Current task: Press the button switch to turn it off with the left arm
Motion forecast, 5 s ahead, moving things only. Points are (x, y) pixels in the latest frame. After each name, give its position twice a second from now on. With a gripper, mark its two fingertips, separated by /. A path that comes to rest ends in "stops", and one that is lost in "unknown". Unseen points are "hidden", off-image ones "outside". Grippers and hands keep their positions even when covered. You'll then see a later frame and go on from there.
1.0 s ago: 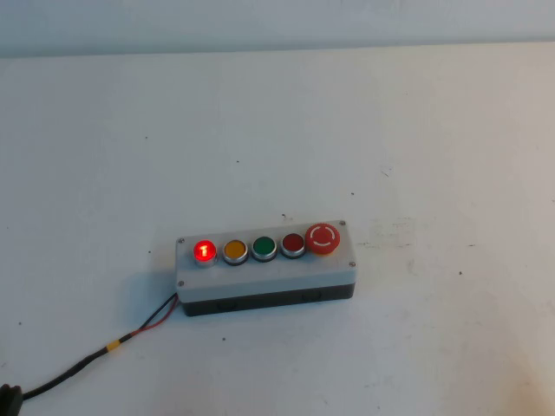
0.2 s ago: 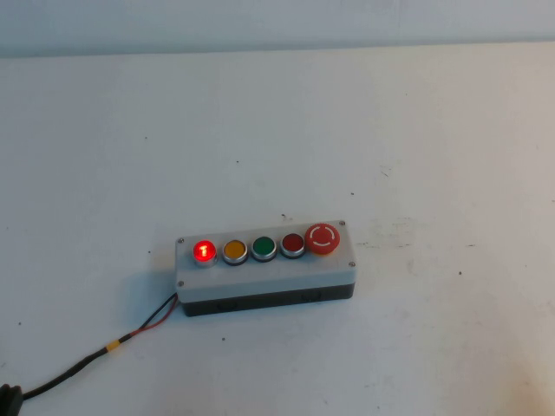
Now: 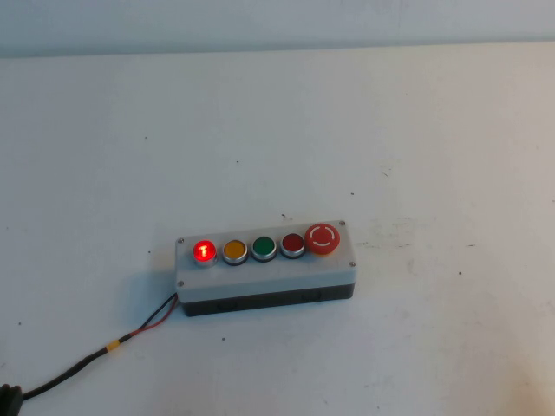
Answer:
robot's left gripper: (12, 401)/(12, 401) (11, 401)/(11, 401) (11, 402)/(11, 402) (11, 402)/(11, 402) (11, 401)/(11, 401) (12, 400)/(12, 400) outside outside (99, 287)/(99, 287) (189, 234)/(189, 234) (212, 256)/(212, 256)

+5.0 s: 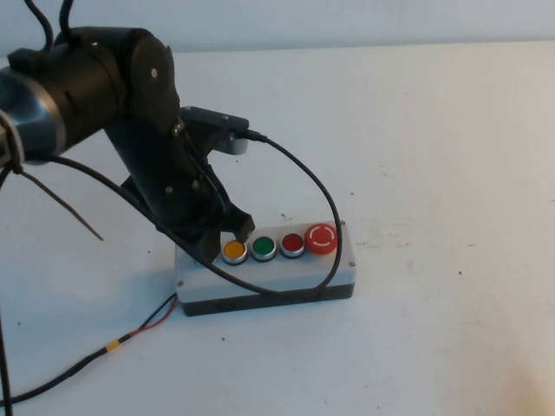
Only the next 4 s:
robot's left gripper: (212, 256)/(212, 256) (205, 258)/(205, 258) (203, 257)/(203, 257) (201, 260)/(201, 260) (167, 207)/(167, 207) (70, 292)/(70, 292) (31, 320)/(31, 320) outside (7, 401)/(7, 401)

